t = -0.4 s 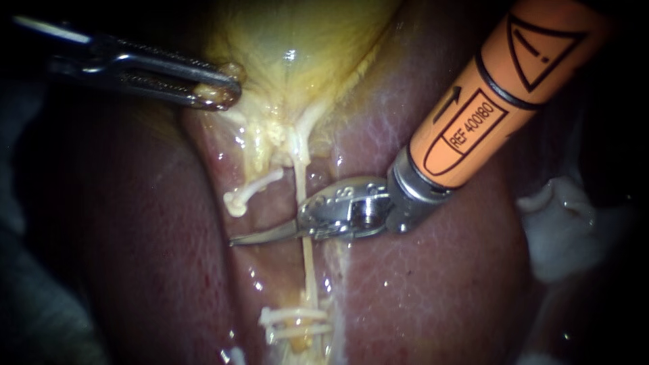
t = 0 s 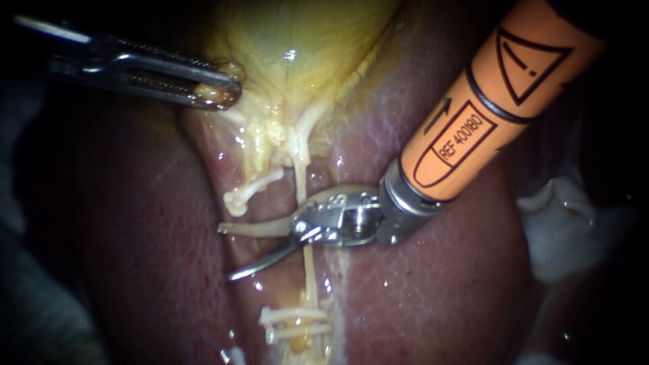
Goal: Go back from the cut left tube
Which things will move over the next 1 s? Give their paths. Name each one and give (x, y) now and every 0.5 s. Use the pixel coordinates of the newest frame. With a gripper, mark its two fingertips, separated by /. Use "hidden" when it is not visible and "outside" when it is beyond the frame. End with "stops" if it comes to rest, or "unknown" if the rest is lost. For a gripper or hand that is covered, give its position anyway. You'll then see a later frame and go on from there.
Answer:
right gripper: (219, 228)/(228, 278) (234, 237)/(247, 288) (331, 210)/(335, 271)

